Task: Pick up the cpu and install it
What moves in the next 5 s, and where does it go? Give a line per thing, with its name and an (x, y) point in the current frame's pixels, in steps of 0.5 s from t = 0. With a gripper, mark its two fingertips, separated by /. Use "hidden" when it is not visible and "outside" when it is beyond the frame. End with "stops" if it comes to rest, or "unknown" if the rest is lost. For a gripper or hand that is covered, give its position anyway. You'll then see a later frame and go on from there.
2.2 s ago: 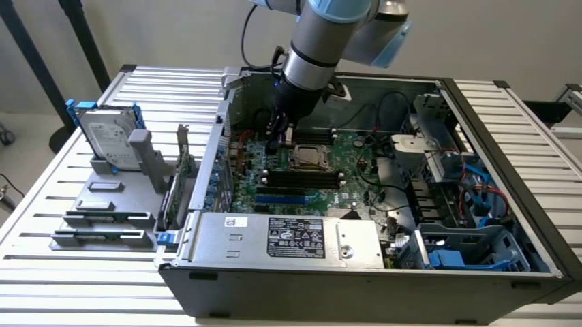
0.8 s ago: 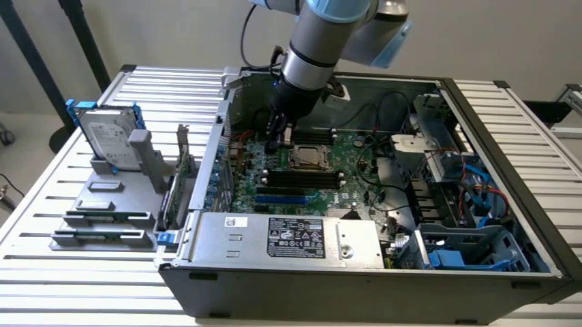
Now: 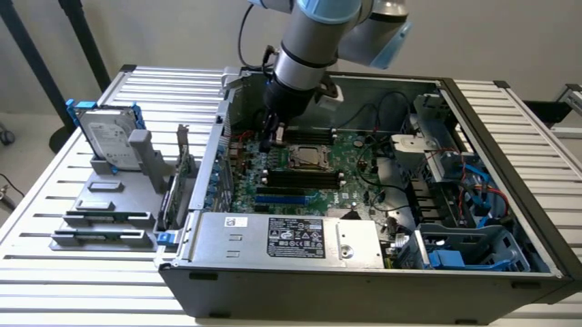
gripper: (265, 153)/(265, 152) (265, 151)/(265, 151) (265, 150)/(265, 149) (265, 148)/(265, 148) (265, 146)/(266, 146) (266, 142)/(266, 142) (267, 138)/(267, 137) (268, 135)/(268, 135) (269, 133)/(269, 133) (268, 131)/(268, 131) (268, 129)/(268, 129)

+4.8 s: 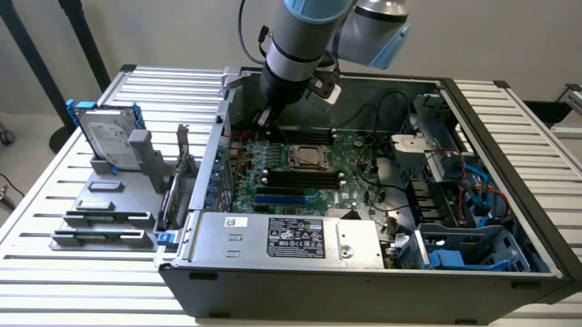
gripper: (267, 130)/(268, 130) (268, 128)/(268, 127) (268, 125)/(268, 125) (270, 121)/(270, 121) (271, 121)/(271, 121) (271, 121)/(272, 121) (272, 121)/(273, 121) (274, 121)/(274, 120) (278, 120)/(278, 120) (284, 120)/(284, 120) (290, 120)/(291, 120)

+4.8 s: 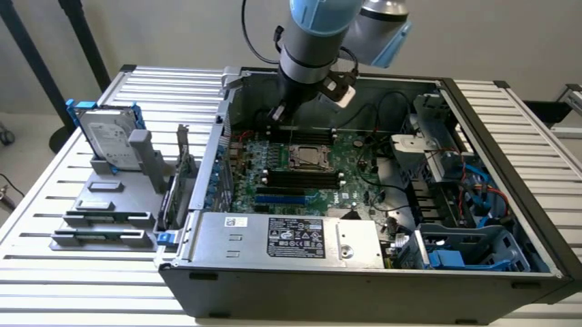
gripper: (288, 120)/(288, 120) (293, 120)/(293, 119) (294, 122)/(294, 121) (295, 126)/(295, 126) (294, 129)/(295, 129) (292, 131)/(292, 131) (293, 133)/(293, 133) (293, 135)/(294, 135) stops

